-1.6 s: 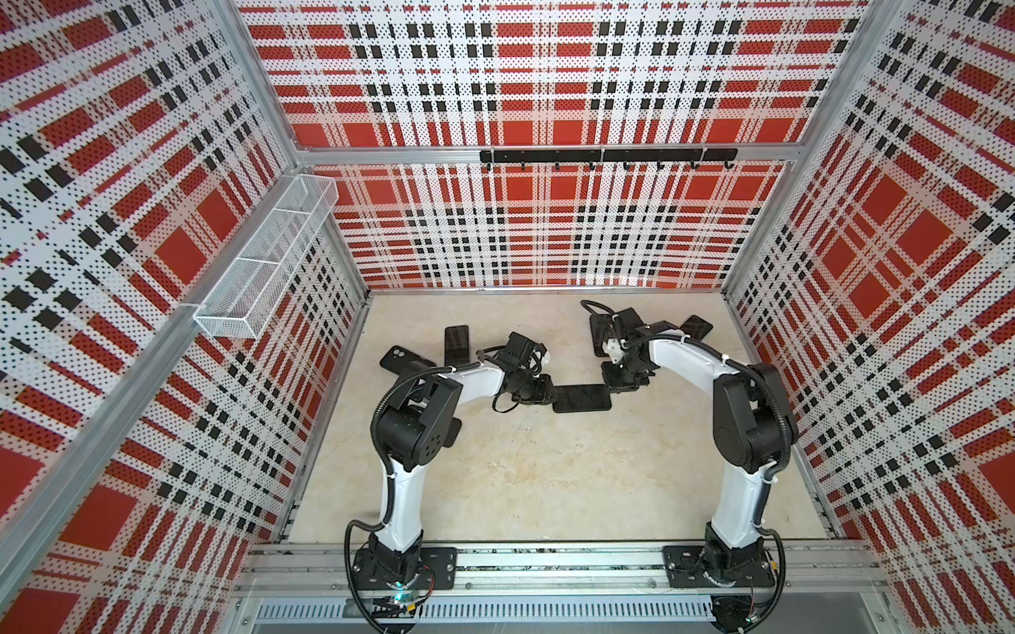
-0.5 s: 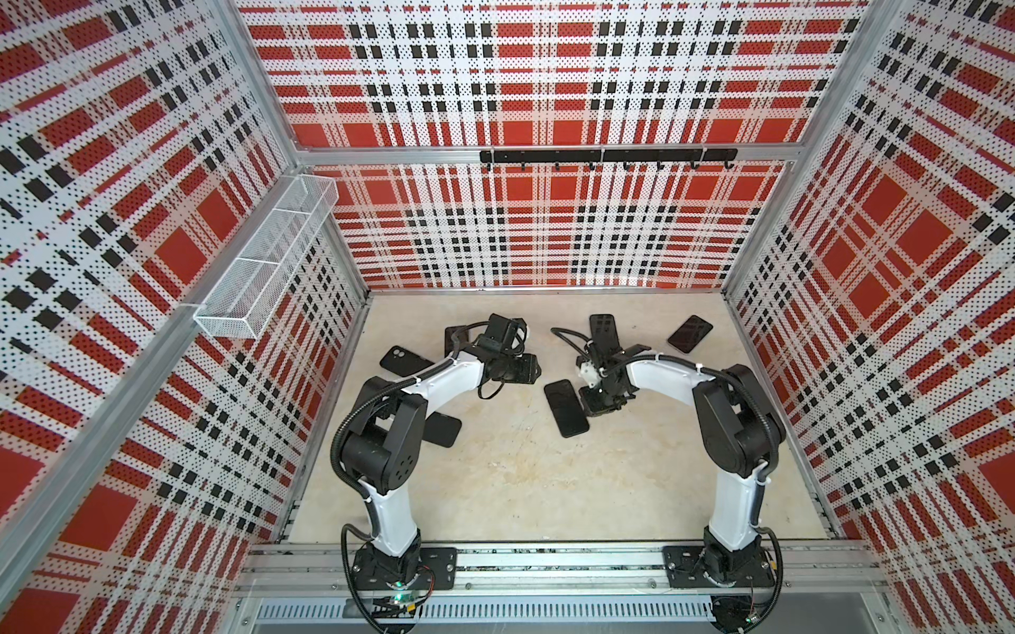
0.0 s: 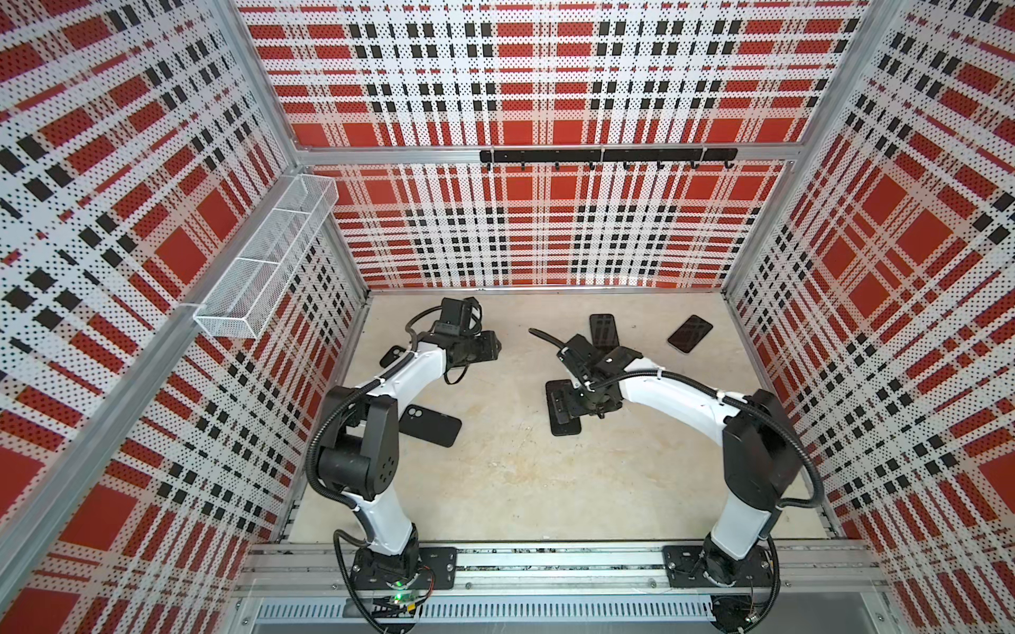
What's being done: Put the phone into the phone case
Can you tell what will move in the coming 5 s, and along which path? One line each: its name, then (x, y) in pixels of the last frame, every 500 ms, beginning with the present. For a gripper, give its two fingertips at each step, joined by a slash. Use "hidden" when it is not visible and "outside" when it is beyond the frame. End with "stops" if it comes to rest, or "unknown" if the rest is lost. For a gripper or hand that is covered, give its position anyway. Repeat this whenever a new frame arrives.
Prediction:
black phone in a case: (563, 407) (563, 407) (563, 407) (568, 398) (577, 353) (573, 344) stops
robot's left gripper: (486, 349)/(501, 347) (489, 350)/(504, 348) (490, 350)/(505, 348) (490, 350)/(505, 348) (490, 350)/(505, 348) (486, 349)/(500, 346) (484, 349)/(498, 346) (484, 349)/(499, 346) (485, 349)/(499, 346) (444, 370)/(462, 368) (459, 425)/(476, 424)
robot's right gripper: (560, 414)/(596, 405) (547, 428)/(585, 421) (550, 431)/(584, 425) (556, 424)/(585, 419) (569, 366)/(598, 366) (565, 367)/(591, 366) (562, 359)/(588, 358) (558, 357)/(591, 355) (622, 315)/(661, 321) (645, 351)/(680, 360) (638, 351)/(673, 359)

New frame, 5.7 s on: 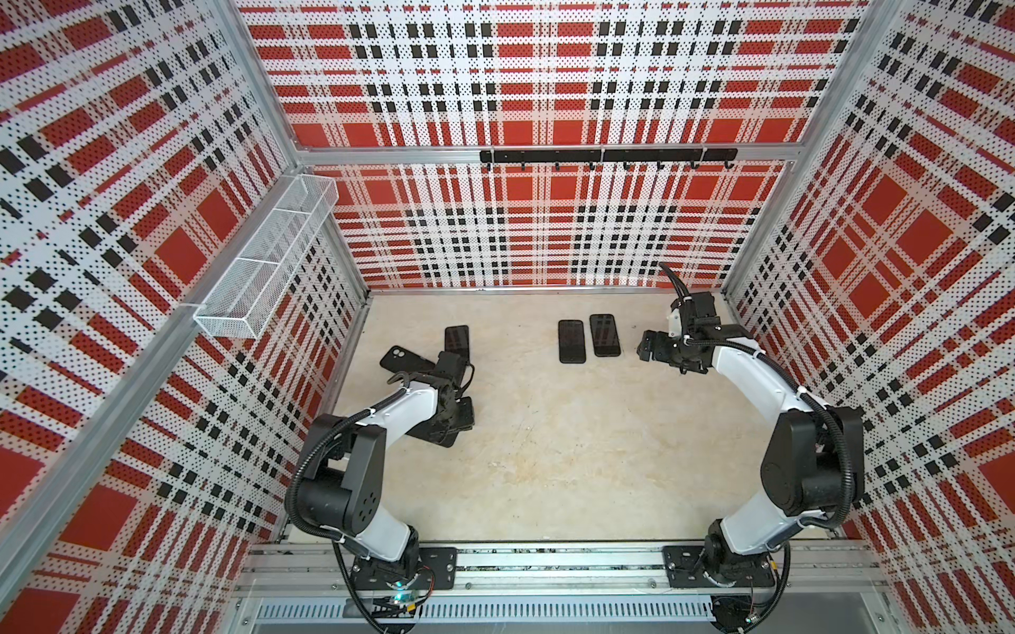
black phone case: (430, 425) (464, 415) (499, 404) (529, 400) (551, 402) (573, 404) (577, 404) stops
black smartphone: (690, 333) (690, 333) (690, 333) (690, 333) (690, 333) (690, 333) (690, 333) (690, 333) (690, 333) (692, 342) (693, 369)
robot's left gripper: (452, 428)/(467, 425) (459, 431)/(464, 430) (508, 406)/(509, 406) (590, 389)/(591, 389) (603, 404)/(616, 404) (558, 385)/(578, 384) (543, 396)/(556, 396) (547, 404)/(552, 404) (549, 409)/(558, 409) (544, 395)/(555, 394) (533, 390)/(543, 389)
robot's right gripper: (640, 350)/(674, 357) (640, 349)/(675, 356) (640, 353)/(675, 360) (655, 356)/(692, 366) (661, 361)/(699, 370) (671, 354)/(709, 367) (681, 329)/(716, 346) (674, 329)/(707, 345) (672, 334)/(703, 349) (676, 338)/(702, 351) (675, 390)/(706, 404)

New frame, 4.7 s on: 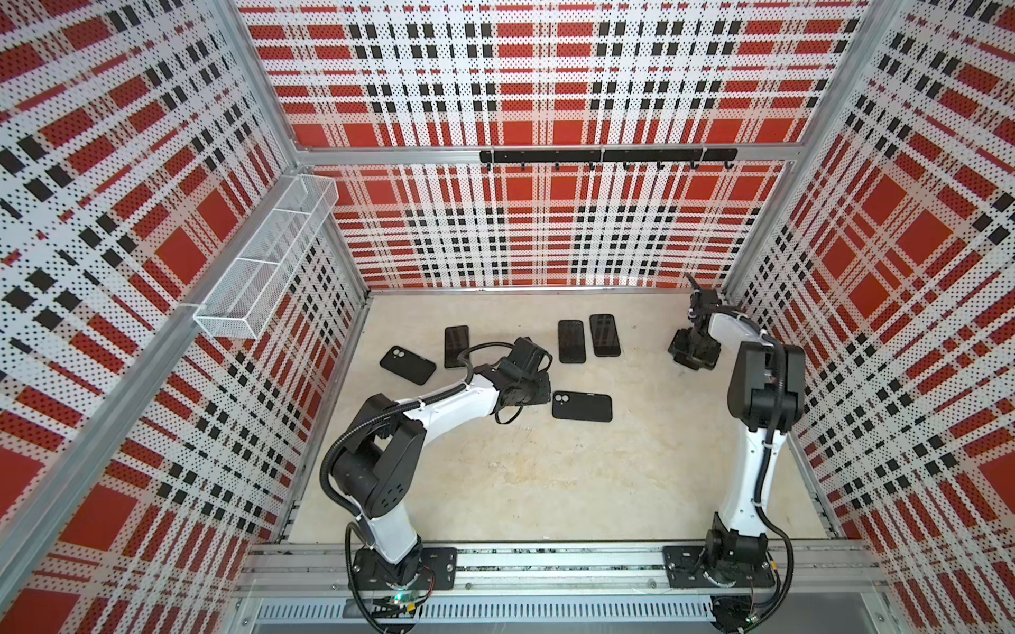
black smartphone: (693, 349) (693, 383) (694, 391) (666, 383) (592, 388) (575, 392) (577, 387) (580, 381) (582, 377) (588, 370) (598, 364)
robot's left gripper: (536, 391)/(546, 390) (533, 390)/(543, 389) (533, 390)/(543, 389) (515, 371)/(528, 368) (529, 392)/(543, 382) (547, 393)/(553, 388) (547, 392)/(549, 390) (555, 382)/(556, 381) (562, 383)/(563, 382) (565, 380)/(565, 379) (548, 375)/(556, 367)
robot's right gripper: (677, 355)/(703, 366) (673, 390)/(709, 406) (682, 384)/(710, 394) (652, 374)/(677, 373) (582, 400)/(589, 377) (565, 406)/(566, 382) (567, 408)/(571, 375) (615, 368)/(631, 367) (609, 374)/(612, 380) (608, 372)/(609, 373) (622, 362)/(623, 364)

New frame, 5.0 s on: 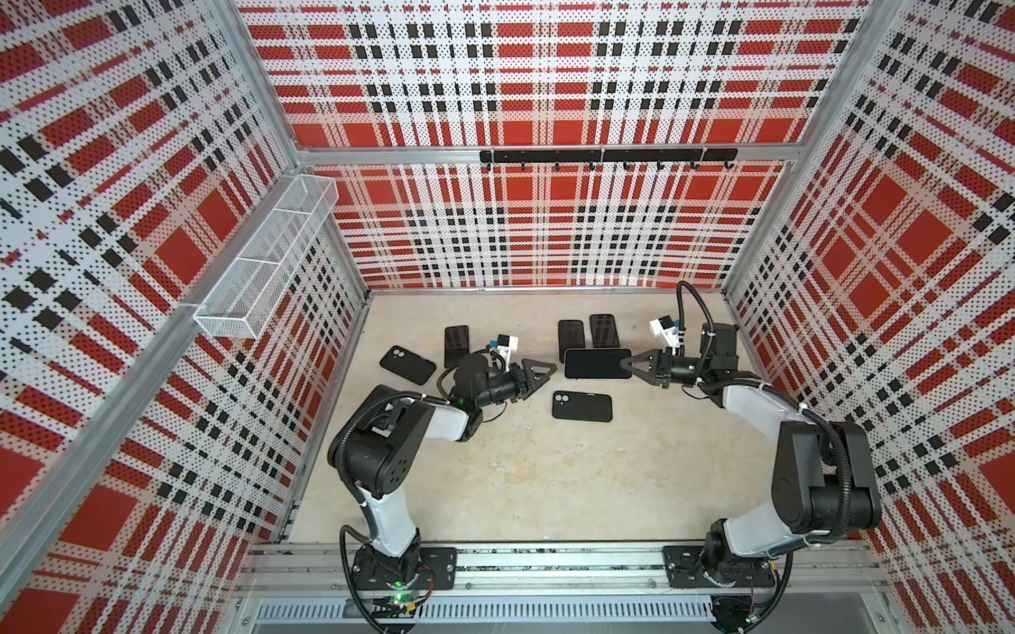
black smartphone: (598, 363) (602, 380) (597, 397) (592, 401) stops
robot's left gripper: (549, 376)/(556, 368) (551, 391)/(561, 386) (549, 399)/(559, 395) (551, 404)/(559, 400) (552, 405)/(561, 402) stops
robot's right gripper: (621, 363)/(621, 365) (624, 380)/(625, 382) (614, 399)/(615, 401) (613, 400)/(615, 401) (606, 399)/(607, 401) (601, 399)/(602, 400) (606, 400)/(616, 404) (619, 401)/(627, 402) (619, 407)/(623, 408) stops

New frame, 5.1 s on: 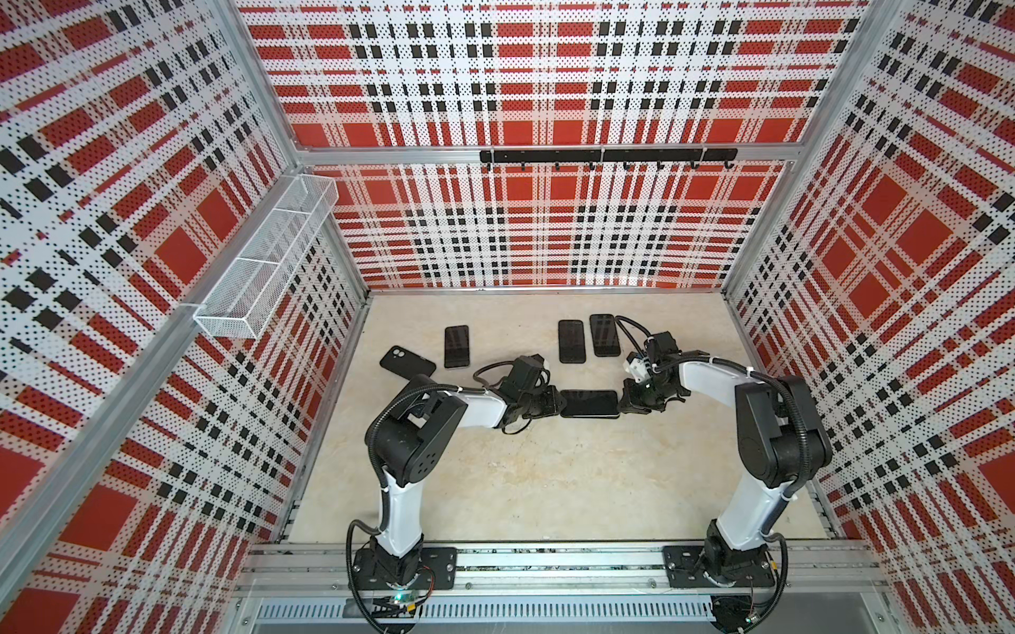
robot's right gripper: (617, 412)/(619, 412) (615, 417)/(618, 417) (612, 401)/(621, 401) (618, 385)/(624, 384) (615, 394)/(619, 394) (615, 396)/(618, 396) (613, 398)/(616, 398) stops

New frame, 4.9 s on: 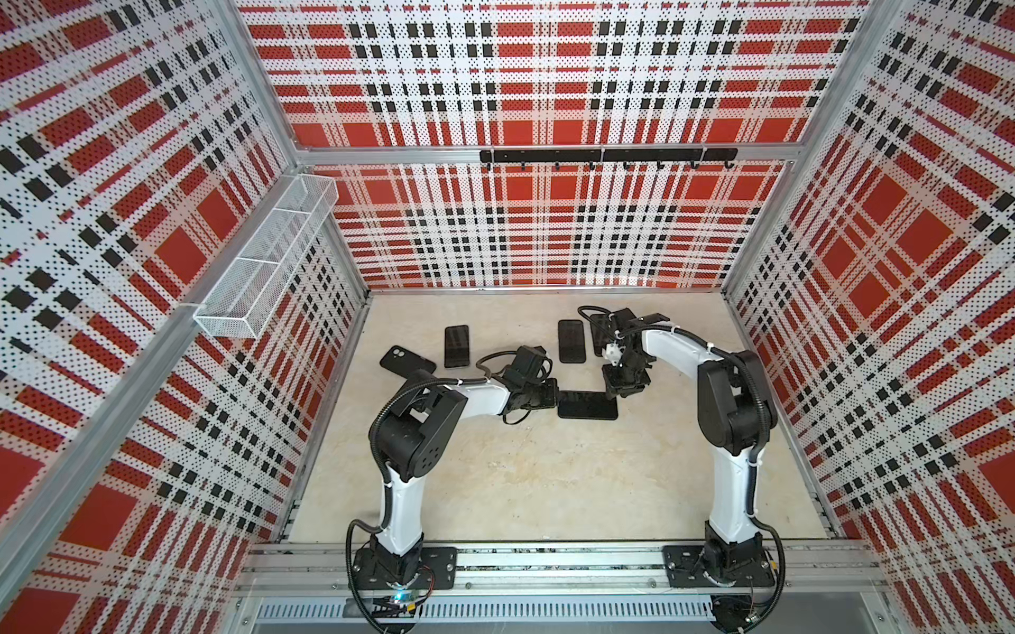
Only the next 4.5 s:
robot's left gripper: (556, 397)/(560, 396) (555, 396)/(561, 395) (541, 398)/(559, 397) (537, 407)/(560, 405) (527, 411)/(559, 408) (549, 411)/(586, 414) (551, 418)/(588, 425) (555, 415)/(583, 421) (538, 400)/(564, 403) (554, 405)/(591, 413)
robot's right gripper: (607, 397)/(621, 395) (610, 399)/(620, 398) (608, 380)/(614, 379) (610, 401)/(614, 401) (592, 412)/(600, 411) (614, 408)/(644, 407) (613, 410)/(643, 409) (614, 407)/(644, 405) stops

